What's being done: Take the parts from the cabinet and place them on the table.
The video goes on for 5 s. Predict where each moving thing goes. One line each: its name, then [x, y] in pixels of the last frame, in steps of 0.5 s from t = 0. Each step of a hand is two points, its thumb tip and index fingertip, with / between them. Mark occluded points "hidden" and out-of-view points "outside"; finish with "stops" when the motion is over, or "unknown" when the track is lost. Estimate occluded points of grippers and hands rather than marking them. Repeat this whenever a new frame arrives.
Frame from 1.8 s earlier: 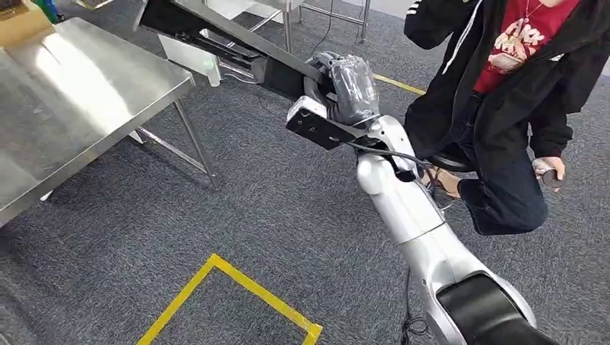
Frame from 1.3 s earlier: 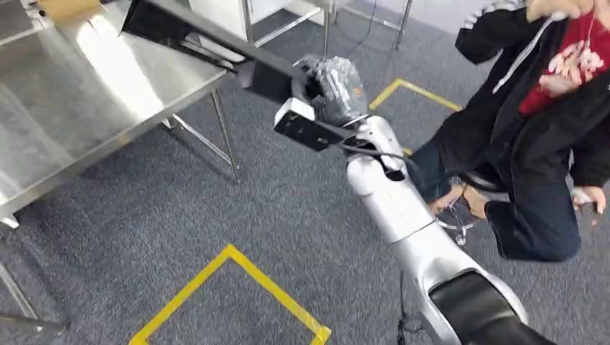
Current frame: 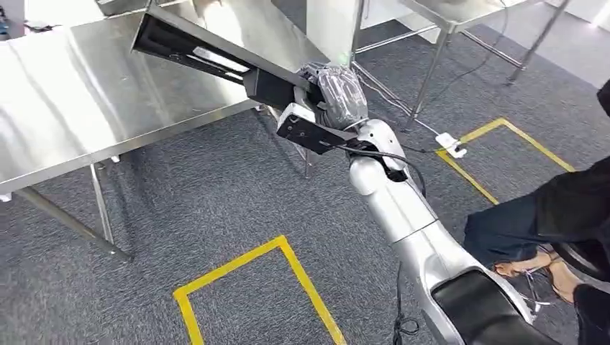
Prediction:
black plastic license plate holder: [267, 78] [266, 79] [270, 80] [269, 80] [267, 83] [264, 87] [259, 91] [256, 91] [257, 90] stops
right robot hand: [298, 89]/[300, 73] [297, 89]/[299, 73] [301, 90]/[303, 74] [300, 91]/[303, 75] [297, 93]/[299, 76] [292, 96]/[294, 80] [288, 98]/[290, 82] [286, 97]/[288, 82] [287, 97]/[289, 82] [289, 97]/[291, 81] [292, 97]/[294, 81]

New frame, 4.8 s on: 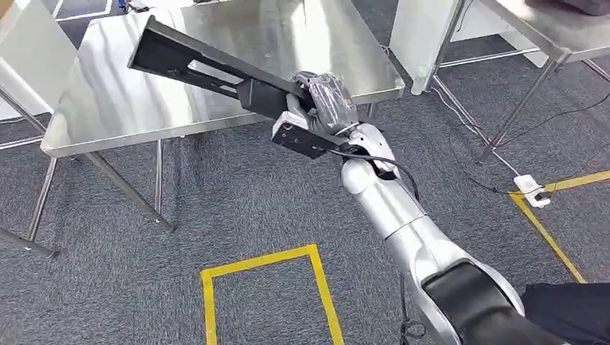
black plastic license plate holder: [259, 88] [263, 90] [267, 91] [265, 90] [263, 88] [270, 94] [314, 143] [361, 154] [376, 153] [371, 155] [364, 157]
right robot hand: [291, 96]/[293, 80] [294, 98]/[297, 82] [296, 99]/[300, 83] [295, 96]/[298, 81] [293, 94]/[296, 78] [292, 95]/[294, 78] [316, 146]/[316, 127] [350, 161]/[349, 142] [360, 160]/[361, 138] [356, 162]/[360, 120] [340, 167]/[353, 120]

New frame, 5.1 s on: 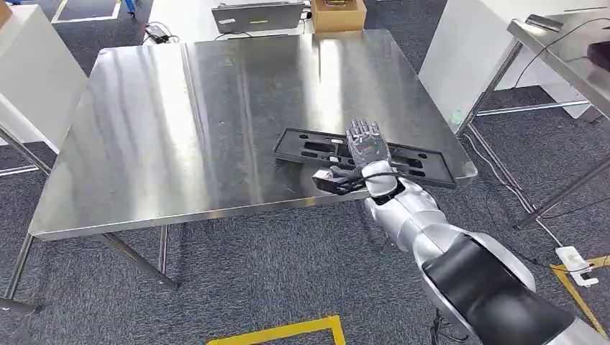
black plastic license plate holder: [363, 157] [363, 157] [363, 157] [364, 160] [341, 150] [355, 139] [346, 121] [346, 104] [336, 84] [347, 66] [335, 50]
right robot hand: [336, 169]/[352, 121] [318, 174]/[333, 117] [303, 182]/[318, 116] [347, 232]/[364, 152] [355, 239]/[369, 162] [362, 240]/[378, 166] [372, 237]/[385, 170] [373, 239]/[386, 173] [377, 243]/[391, 178] [386, 253]/[400, 188] [399, 268]/[416, 199]

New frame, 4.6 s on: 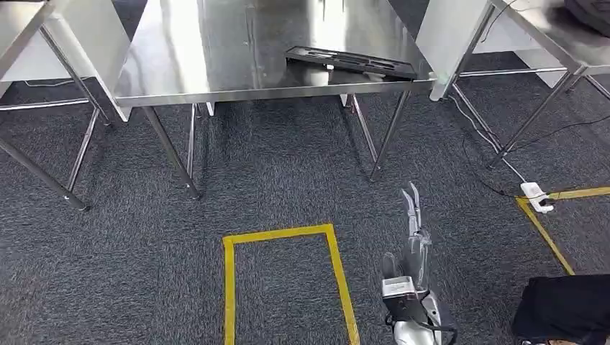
black plastic license plate holder: [350, 63] [332, 47] [344, 41] [339, 40] [335, 39] [328, 38] [276, 35] [218, 37] [151, 47] [79, 60] [21, 83]
right robot hand: [388, 255]/[402, 190] [401, 271]/[419, 201] [402, 269]/[417, 200] [403, 266]/[417, 197] [405, 263]/[418, 195] [413, 259]/[423, 193] [417, 255]/[427, 191] [414, 254]/[422, 191] stops
human hand on the left: outside outside outside outside outside outside [596, 60]/[592, 71] [526, 35]/[513, 44] [442, 12]/[431, 22] [379, 4]/[369, 13] [303, 2]/[292, 9]
human hand on the right: outside outside outside outside outside outside outside outside [581, 200]/[572, 214] [515, 161]/[511, 175] [456, 133]/[453, 145]

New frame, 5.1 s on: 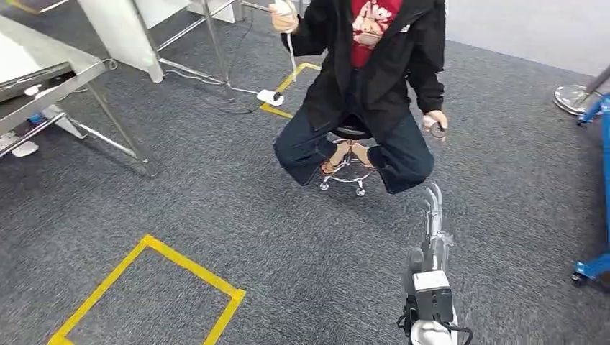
right robot hand: [415, 249]/[427, 189] [416, 246]/[427, 187] [415, 244]/[426, 186] [418, 248]/[429, 190] [420, 251]/[430, 193] [421, 253]/[431, 195] [423, 254]/[432, 197] [427, 254]/[439, 201] [437, 254]/[454, 209] [443, 258]/[464, 229] [440, 259]/[466, 235]
human hand on the left: [288, 2]/[276, 9] [218, 3]/[208, 13] [139, 10]/[131, 22] [64, 22]/[55, 36] outside outside outside outside outside outside outside
human hand on the right: [444, 128]/[442, 139] [392, 111]/[392, 122] [335, 99]/[337, 109] [287, 95]/[290, 104] [235, 100]/[239, 108] [181, 109]/[187, 118] [124, 127]/[131, 137] [64, 159]/[69, 167] [8, 201]/[5, 207] outside outside

